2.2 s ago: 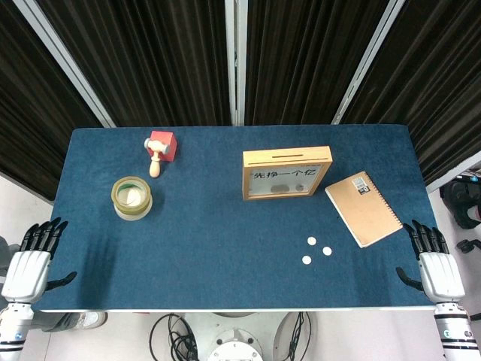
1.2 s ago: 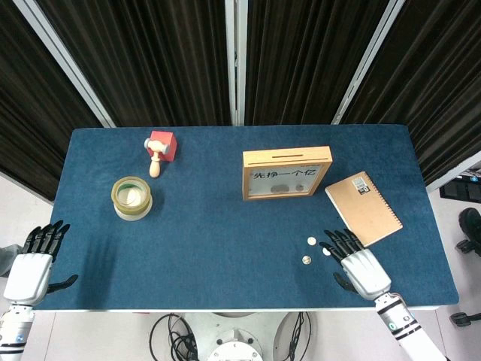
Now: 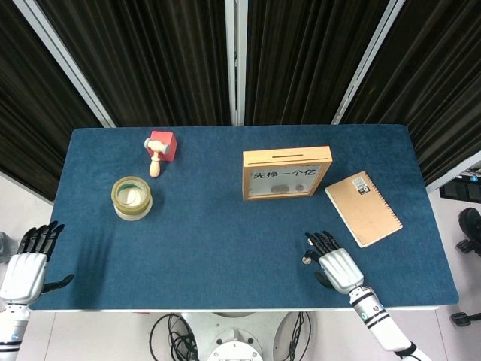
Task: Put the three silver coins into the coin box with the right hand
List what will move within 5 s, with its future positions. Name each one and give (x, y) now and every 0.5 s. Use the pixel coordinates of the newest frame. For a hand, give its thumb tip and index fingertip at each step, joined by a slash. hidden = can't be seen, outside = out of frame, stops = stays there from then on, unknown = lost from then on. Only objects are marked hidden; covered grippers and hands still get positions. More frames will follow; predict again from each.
silver coin: (307, 260) (307, 260) (308, 262) (310, 261) (312, 260) (312, 260) (313, 261) (315, 260) (316, 256) (331, 206) (330, 163)
right robot hand: (316, 272)/(304, 257) (314, 272)/(304, 256) (313, 269)/(305, 259) (313, 268)/(307, 259) (313, 265)/(309, 258) (313, 264)/(309, 258) (313, 264)/(311, 259) (315, 262)/(313, 258) (317, 259)/(316, 254) (333, 210)/(333, 205) (332, 165)/(332, 160)

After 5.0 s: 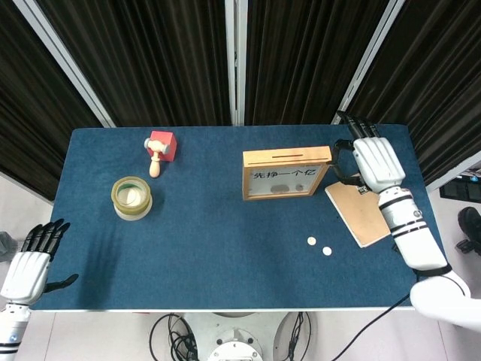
silver coin: (330, 163) (302, 149) (301, 153) (297, 155) (295, 155) (295, 156) (289, 173) (283, 189) stops
left robot hand: (78, 275)/(70, 223) (71, 274)/(62, 221) (69, 272)/(59, 220) (66, 272)/(56, 220) (63, 271)/(51, 219) (63, 270)/(51, 219) (63, 270)/(51, 219) (66, 270)/(54, 219) (71, 269)/(62, 218) stops
right robot hand: (332, 165)/(332, 160) (304, 150)/(303, 146) (302, 155)/(300, 150) (299, 156)/(296, 152) (297, 156)/(295, 152) (296, 157)/(295, 153) (299, 153)/(294, 133) (318, 176)/(310, 139) (356, 244)/(349, 203) (349, 258)/(342, 226) (340, 263)/(332, 239)

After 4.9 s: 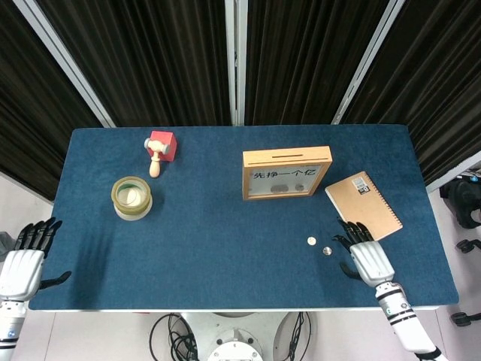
right robot hand: (340, 263)/(332, 238) (337, 262)/(329, 242) (336, 263)/(328, 244) (334, 263)/(327, 246) (332, 262)/(326, 247) (332, 261)/(325, 247) (331, 258)/(326, 248) (330, 256)/(327, 248) (331, 255)/(328, 248) stops

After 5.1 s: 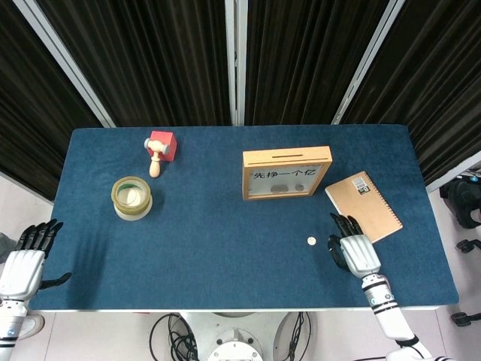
silver coin: (331, 250) (342, 196) (325, 155) (305, 150) (297, 154) (294, 154) (295, 156) (286, 188) stops
right robot hand: (331, 252)/(329, 247) (343, 198)/(341, 193) (326, 157)/(325, 151) (307, 152)/(305, 146) (298, 156)/(296, 151) (295, 156)/(293, 151) (296, 157)/(294, 152) (297, 159)/(292, 123) (318, 179)/(311, 138) (344, 232)/(336, 197) (329, 248)/(320, 228)

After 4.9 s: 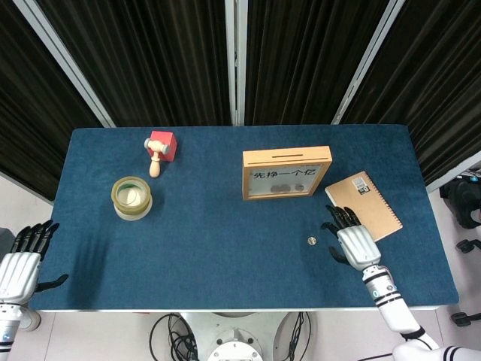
right robot hand: (330, 247)/(321, 227) (325, 250)/(316, 231) (321, 252)/(313, 233) (318, 251)/(310, 235) (318, 251)/(311, 237) (316, 249)/(310, 237) (315, 248)/(309, 237) (315, 245)/(311, 238) stops

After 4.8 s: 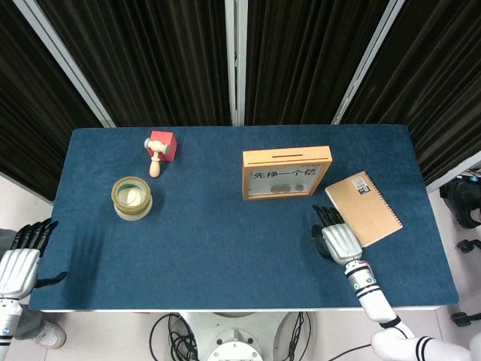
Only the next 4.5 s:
silver coin: (314, 240) (316, 241) (327, 213) (335, 169) (306, 158) (291, 155) (290, 156) (288, 163) (282, 189) (282, 189)
left robot hand: (67, 272)/(58, 222) (67, 272)/(58, 222) (68, 274)/(59, 223) (69, 273)/(61, 222) (69, 272)/(60, 221) (69, 271)/(59, 220) (68, 271)/(58, 220) (69, 270)/(59, 219) (72, 268)/(63, 216) (74, 262)/(66, 211)
right robot hand: (316, 241)/(313, 237) (317, 243)/(316, 238) (330, 216)/(328, 210) (337, 171)/(336, 165) (307, 159)/(306, 154) (294, 157)/(292, 152) (292, 158)/(290, 152) (297, 159)/(295, 146) (336, 176)/(338, 131) (396, 241)/(404, 200)

